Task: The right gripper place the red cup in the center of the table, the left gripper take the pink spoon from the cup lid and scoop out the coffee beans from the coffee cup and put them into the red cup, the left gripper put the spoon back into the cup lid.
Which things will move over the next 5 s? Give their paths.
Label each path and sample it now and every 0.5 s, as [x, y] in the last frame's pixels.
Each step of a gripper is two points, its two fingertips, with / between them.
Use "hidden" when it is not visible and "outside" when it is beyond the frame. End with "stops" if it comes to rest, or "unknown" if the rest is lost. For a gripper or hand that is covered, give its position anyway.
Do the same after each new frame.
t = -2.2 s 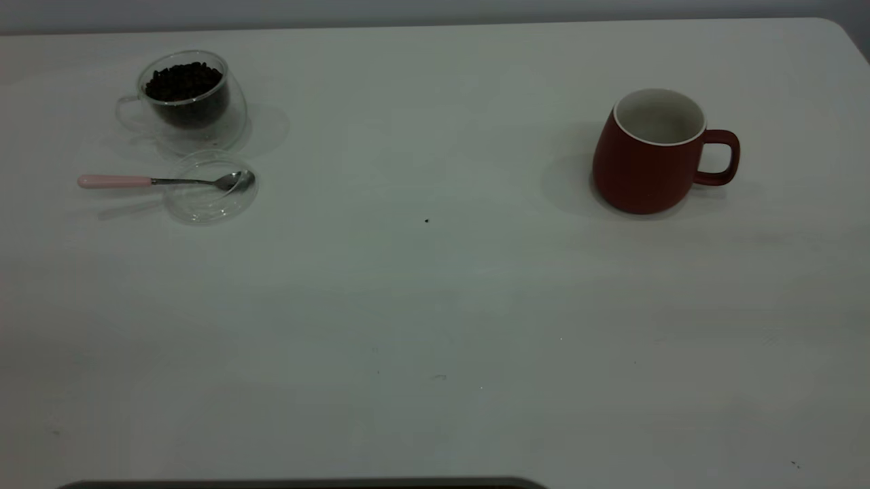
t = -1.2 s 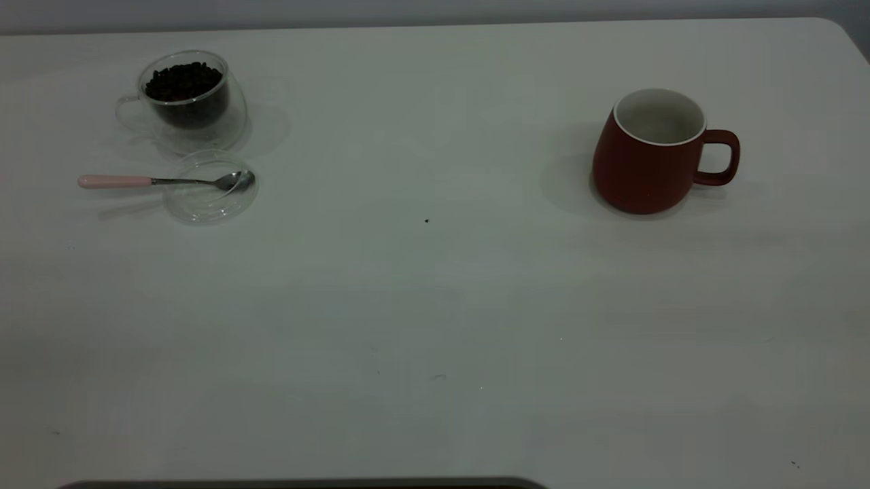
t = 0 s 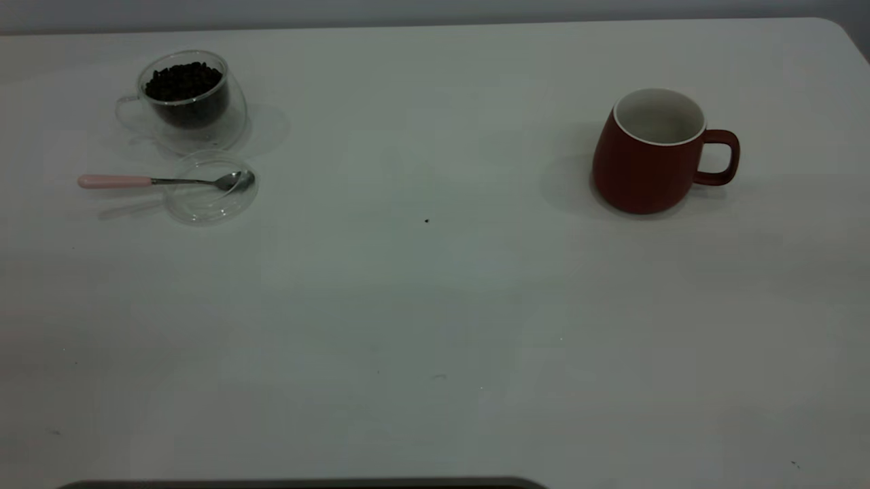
red mug: [658, 151] [658, 151] [658, 151] [658, 151] [655, 150] [649, 149] [643, 148] [577, 132] [503, 115] [462, 112] [454, 111]
robot's right gripper: outside outside [811, 76]/[853, 31] [772, 149]/[787, 98] [766, 167]/[780, 117] [749, 164]/[768, 115] [711, 160]/[732, 111] [620, 152]/[643, 108] [527, 130]/[552, 94] [478, 134]/[504, 98] [458, 135]/[483, 99]

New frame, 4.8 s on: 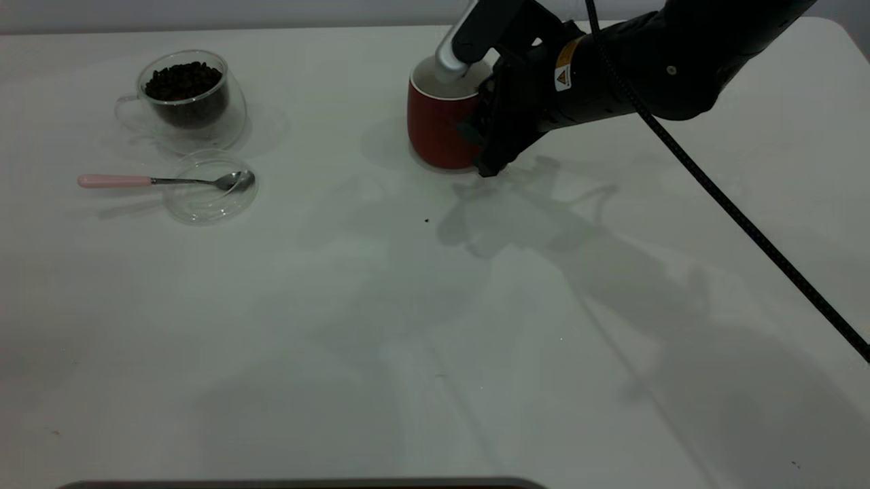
robot's right gripper: [463, 132]/[488, 96] [471, 68]/[505, 38] outside outside outside outside outside outside outside outside outside

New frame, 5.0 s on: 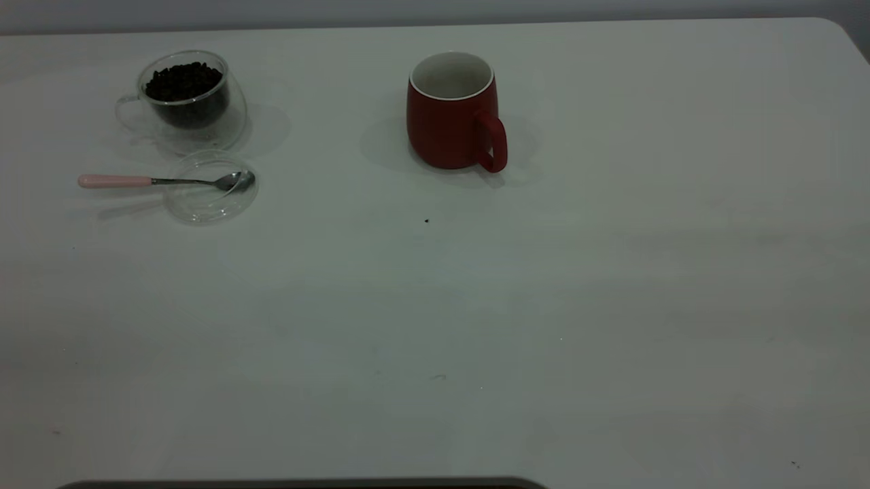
robot's left gripper: outside outside outside outside outside outside outside/[16, 129] [42, 190]/[61, 153] [100, 191]/[120, 159] [100, 191]/[118, 165] [105, 187]/[111, 177]

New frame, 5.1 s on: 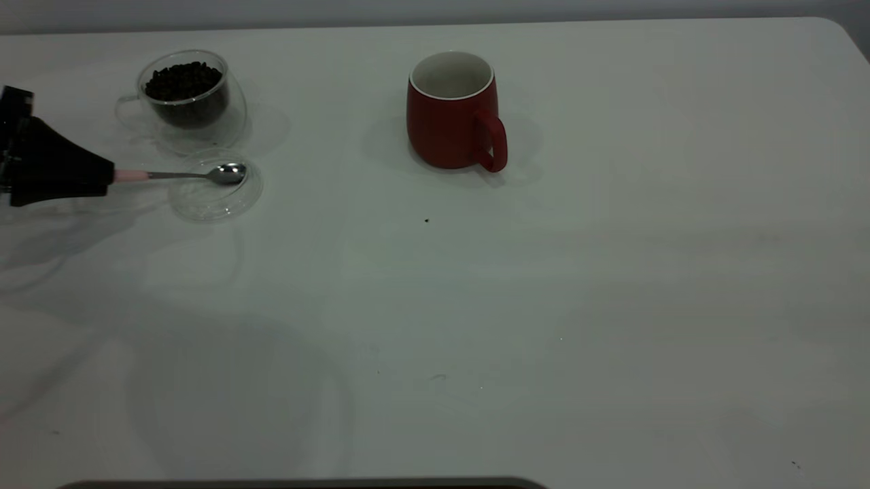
pink-handled spoon: [160, 175] [145, 144] [133, 74] [113, 75] [115, 88] [124, 95] [132, 101] [133, 102] [128, 87] [122, 72] [140, 61]
spoonful of coffee beans: [190, 88] [190, 88] [190, 88] [190, 88] [191, 91] [193, 95] [195, 98] [197, 98] [196, 80] [195, 60] [213, 48]
robot's left gripper: [100, 186]/[104, 177] [64, 156]/[65, 147] [64, 93]/[63, 82] [53, 95]/[54, 85] [70, 98]/[72, 88] [77, 116]/[79, 106] [78, 115]/[79, 104] [79, 114]/[80, 103] [75, 102]/[75, 90] [62, 84]/[60, 71] [67, 78]/[65, 66]

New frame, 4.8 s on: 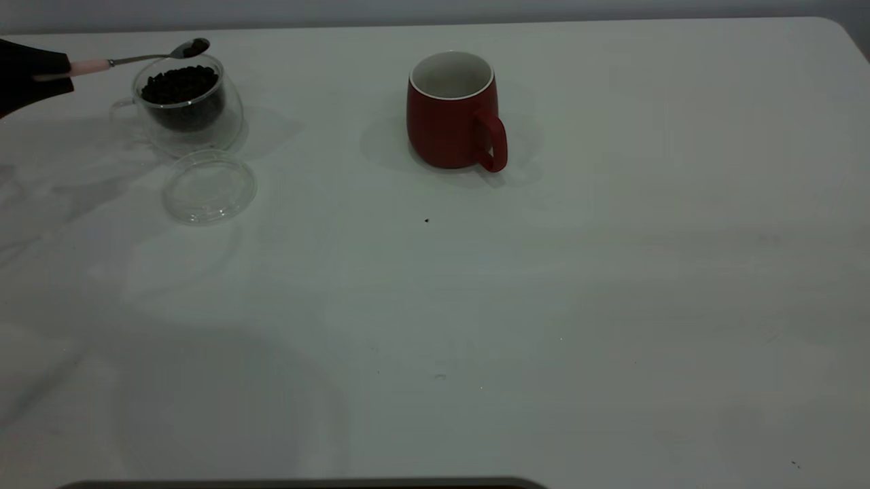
pink-handled spoon: [122, 61] [178, 60] [250, 60] [323, 61] [363, 62] [369, 64] [374, 64] [377, 64] hidden [82, 77] [124, 167]
spoonful of coffee beans: [196, 48] [250, 49] [320, 52] [389, 54] [428, 57] [433, 61] hidden hidden hidden hidden hidden
robot's left gripper: [62, 80]/[60, 67] [119, 77]/[118, 64] [221, 70]/[221, 57] [304, 73]/[305, 61] [321, 75]/[324, 64] [329, 73]/[333, 64] [329, 75]/[333, 70] [330, 52]/[334, 48] outside outside [43, 181]/[45, 172]

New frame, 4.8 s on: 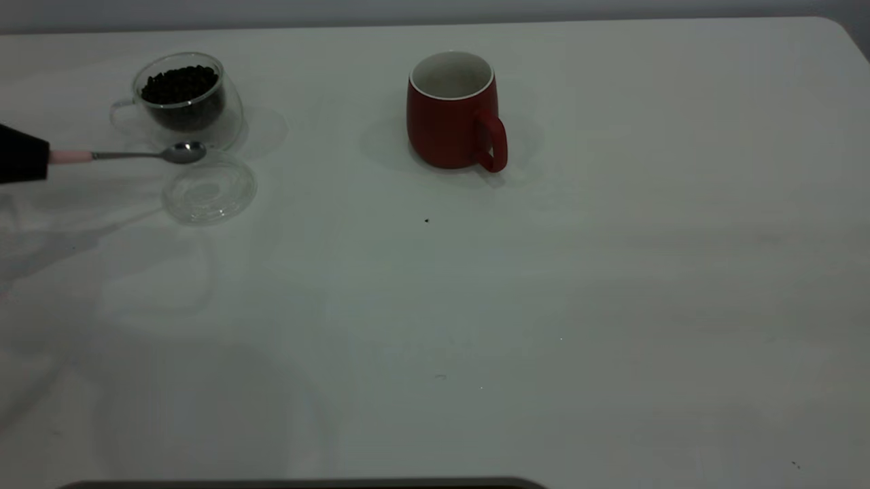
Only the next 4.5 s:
pink-handled spoon: [116, 155] [142, 193] [143, 189] [165, 190] stops
robot's left gripper: [33, 164]/[34, 155] [73, 208]/[75, 199] [78, 205]/[80, 195] [76, 218]/[81, 177] [14, 112]/[9, 62] outside outside outside outside outside

